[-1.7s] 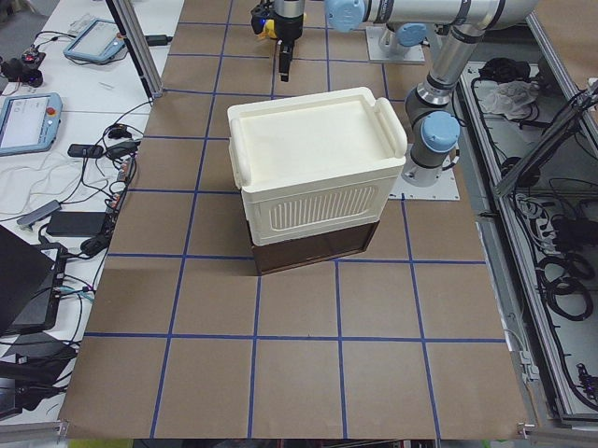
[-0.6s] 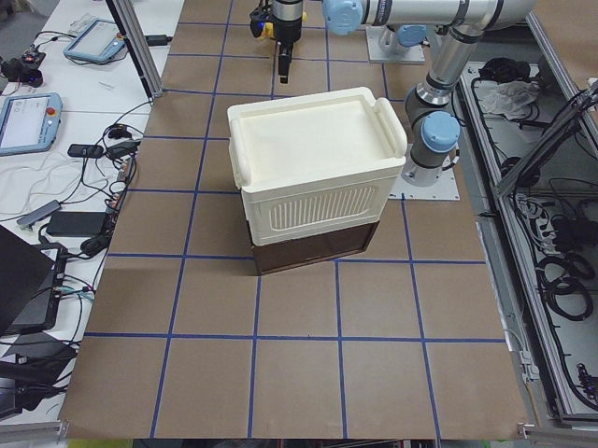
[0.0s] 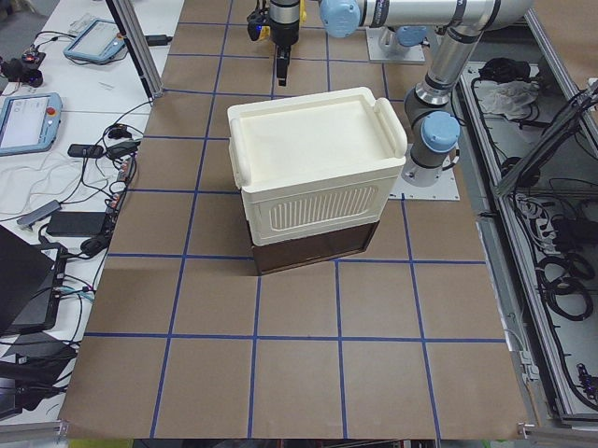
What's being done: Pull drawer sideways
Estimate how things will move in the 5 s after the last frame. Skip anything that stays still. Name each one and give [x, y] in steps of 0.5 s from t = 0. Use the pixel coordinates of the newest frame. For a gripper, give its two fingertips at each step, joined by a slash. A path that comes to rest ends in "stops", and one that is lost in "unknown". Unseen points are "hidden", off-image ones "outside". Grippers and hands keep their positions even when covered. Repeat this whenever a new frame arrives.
black two-finger gripper: [281, 86]/[282, 81] [281, 87]/[282, 82] [281, 88]/[281, 83] [282, 92]/[281, 88] [282, 97]/[281, 92] [281, 107]/[280, 102] [280, 121]/[279, 117] [279, 131]/[278, 126] [277, 136]/[276, 132] [277, 141]/[276, 137] [277, 145]/[276, 140]

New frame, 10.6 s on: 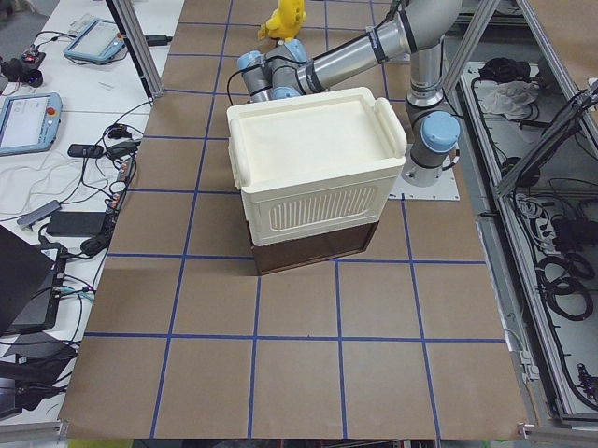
black two-finger gripper: [280, 150]/[279, 146] [280, 150]/[279, 145] [280, 148]/[279, 143] [280, 144]/[279, 139] [280, 140]/[279, 135] [280, 136]/[279, 131] [280, 132]/[279, 127] [280, 128]/[279, 123] [279, 124]/[278, 120] [279, 121]/[278, 116] [279, 117]/[278, 112]

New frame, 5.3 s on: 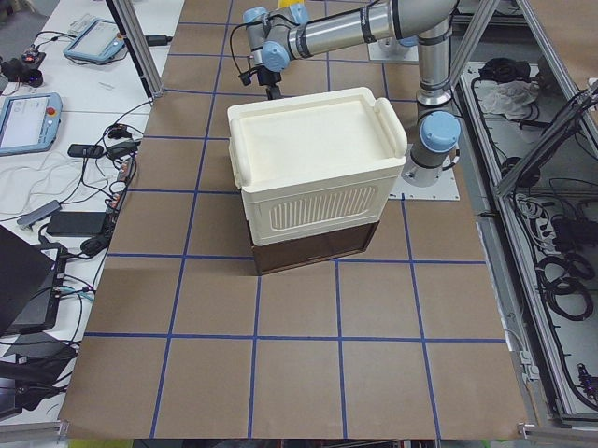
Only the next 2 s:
black two-finger gripper: [278, 115]/[278, 110] [278, 100]/[277, 95] [277, 76]/[277, 71] stops

